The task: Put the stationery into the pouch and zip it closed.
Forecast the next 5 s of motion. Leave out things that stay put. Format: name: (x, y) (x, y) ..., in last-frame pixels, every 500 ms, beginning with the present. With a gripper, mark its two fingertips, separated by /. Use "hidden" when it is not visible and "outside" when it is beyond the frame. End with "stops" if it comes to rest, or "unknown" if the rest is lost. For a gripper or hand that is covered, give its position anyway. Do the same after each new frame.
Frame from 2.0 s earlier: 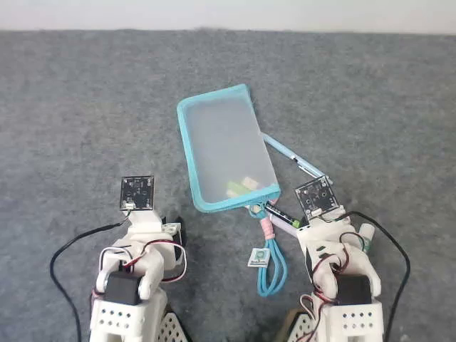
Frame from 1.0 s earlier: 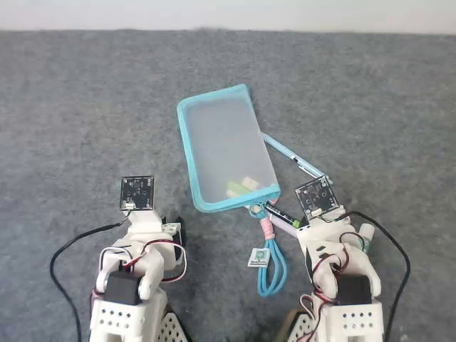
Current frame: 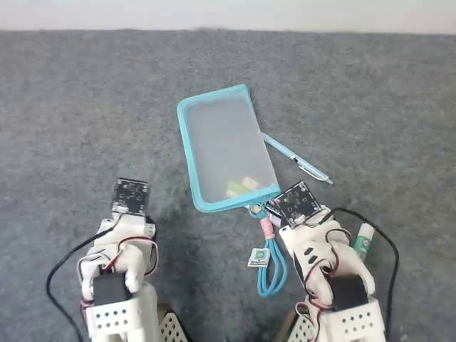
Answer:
translucent pouch with blue zipper: (227, 148) (227, 148) (227, 148) (227, 148) (227, 148) (229, 145) (231, 141) (223, 146) (216, 143) (202, 133) (222, 140)
left gripper: (140, 215)/(149, 216) (141, 216)/(150, 218) (142, 217)/(152, 219) (142, 217)/(152, 219) (142, 217)/(152, 219) (134, 210)/(145, 212) (127, 183)/(139, 181) (138, 160)/(164, 158) (168, 156)/(205, 157) (206, 171)/(239, 179) (190, 160)/(220, 170)
right gripper: (284, 221)/(303, 212) (271, 225)/(293, 214) (259, 229)/(284, 216) (261, 230)/(279, 222) (263, 231)/(273, 227) (271, 221)/(282, 216) (281, 186)/(292, 181) (270, 191)/(281, 185) (259, 191)/(270, 185) (239, 185)/(249, 178) (227, 225)/(236, 217)

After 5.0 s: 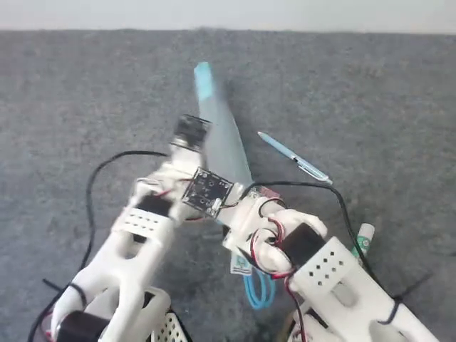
translucent pouch with blue zipper: (222, 140) (217, 148) (218, 146) (219, 145) (218, 143) (218, 144) (217, 145) (209, 142) (197, 136) (192, 133) (192, 133)
left gripper: (190, 160)/(220, 170) (129, 158)/(163, 158) (160, 175)/(194, 180) (190, 191)/(224, 203) (202, 198)/(237, 211) (201, 197)/(236, 210) (191, 191)/(229, 201) (173, 182)/(214, 186) (154, 175)/(197, 170) (129, 168)/(173, 158) (110, 164)/(151, 152)
right gripper: (227, 225)/(236, 217) (236, 212)/(245, 204) (238, 209)/(247, 202) (239, 206)/(249, 199) (240, 202)/(250, 194) (237, 208)/(247, 201) (236, 212)/(246, 204) (241, 209)/(254, 200) (250, 203)/(267, 191) (248, 201)/(269, 187) (236, 201)/(256, 187)

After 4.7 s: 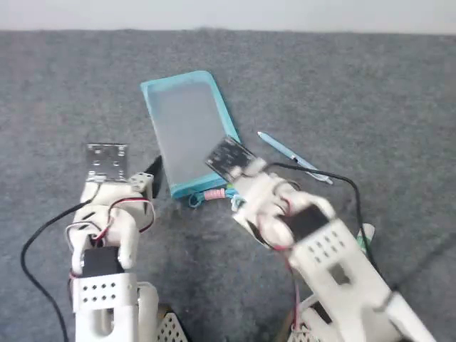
translucent pouch with blue zipper: (192, 133) (192, 132) (191, 132) (194, 127) (207, 125) (217, 134) (213, 134) (208, 128) (212, 123) (228, 129) (234, 137)
left gripper: (118, 166)/(161, 155) (104, 163)/(145, 151) (90, 160)/(129, 147) (87, 158)/(126, 146) (111, 157)/(154, 158) (154, 165)/(199, 182) (175, 172)/(220, 190) (167, 167)/(213, 179) (153, 164)/(201, 169) (150, 164)/(195, 167) (159, 168)/(194, 172)
right gripper: (244, 201)/(266, 186) (230, 200)/(248, 188) (216, 200)/(230, 190) (217, 191)/(227, 183) (236, 180)/(246, 173) (243, 184)/(253, 176) (239, 193)/(249, 185) (237, 207)/(247, 199) (238, 215)/(248, 207) (252, 209)/(262, 201) (228, 214)/(238, 207)

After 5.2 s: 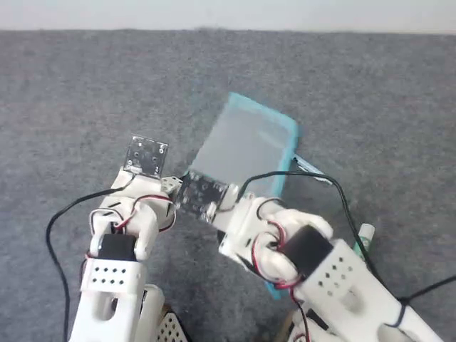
translucent pouch with blue zipper: (244, 152) (232, 149) (217, 145) (199, 142) (185, 140) (163, 133) (163, 133) (170, 133) (176, 132) (182, 131) (196, 133)
light blue pen: (295, 157) (294, 159) (294, 160) (294, 160) (294, 160) (294, 160) (294, 160) (297, 158) (301, 156) (305, 154) (259, 213)
left gripper: (160, 169)/(189, 172) (163, 169)/(180, 171) (159, 168)/(169, 169) (144, 168)/(154, 168) (131, 167)/(142, 167) (120, 167)/(130, 165) (120, 167)/(130, 165) (127, 166)/(137, 164) (133, 165)/(143, 163) (140, 164)/(150, 162) (152, 164)/(162, 162)
right gripper: (222, 230)/(232, 222) (232, 229)/(242, 220) (244, 224)/(254, 216) (258, 214)/(268, 206) (269, 207)/(284, 198) (286, 209)/(309, 196) (295, 178)/(316, 163) (299, 172)/(316, 160) (303, 166)/(315, 157) (306, 160)/(314, 155) (271, 223)/(279, 215)

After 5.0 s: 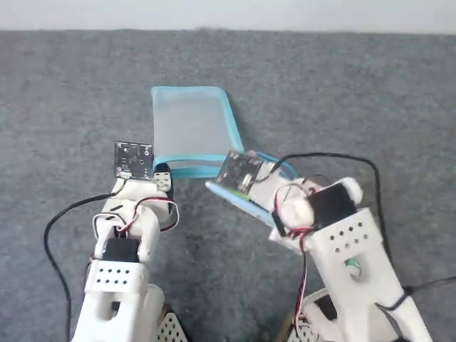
translucent pouch with blue zipper: (196, 133) (219, 138) (217, 136) (216, 136) (209, 137) (212, 149) (181, 140) (165, 137) stops
light blue pen: (259, 213) (252, 204) (240, 172) (231, 160) (222, 163) (230, 163) (206, 143) (192, 136) stops
left gripper: (152, 164)/(162, 162) (174, 169)/(184, 170) (175, 169)/(185, 170) (176, 170)/(186, 170) (166, 170)/(175, 170) (159, 170)/(168, 171) (130, 169)/(140, 168) (116, 169)/(126, 167) stops
right gripper: (271, 223)/(279, 215) (262, 217)/(270, 209) (247, 183)/(254, 177) (233, 165)/(248, 155) (244, 157)/(264, 145) (274, 197)/(293, 186) (280, 212)/(299, 201) (280, 219)/(297, 208) (285, 224)/(299, 211) (286, 221)/(295, 212) (287, 218)/(294, 212)

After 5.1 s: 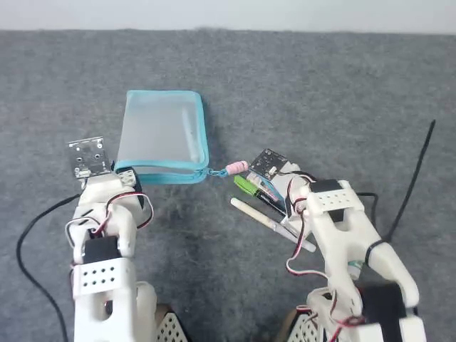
translucent pouch with blue zipper: (163, 137) (181, 132) (192, 132) (203, 132) (216, 134) (219, 136) (212, 136) (205, 137) (201, 138) stops
light blue pen: (190, 136) (206, 129) (217, 129) (228, 131) hidden hidden hidden (230, 129) stops
green and black marker: (274, 204) (274, 205) (267, 200) (258, 195) (250, 175) (239, 156) (224, 140) (210, 126) stops
left gripper: (115, 169)/(125, 167) (139, 164)/(149, 164) (150, 162)/(160, 162) (159, 160)/(169, 161) (177, 165)/(187, 166) (181, 168)/(191, 169) (169, 167)/(179, 168) (158, 166)/(168, 166) (151, 165)/(161, 165) stops
right gripper: (287, 217)/(294, 212) (293, 223)/(300, 217) (285, 218)/(292, 211) (276, 211)/(283, 205) (258, 185)/(265, 178) (250, 180)/(259, 171) (255, 201)/(268, 191) (263, 223)/(280, 211) (283, 244)/(300, 230) (296, 244)/(314, 233) (325, 232)/(346, 226)

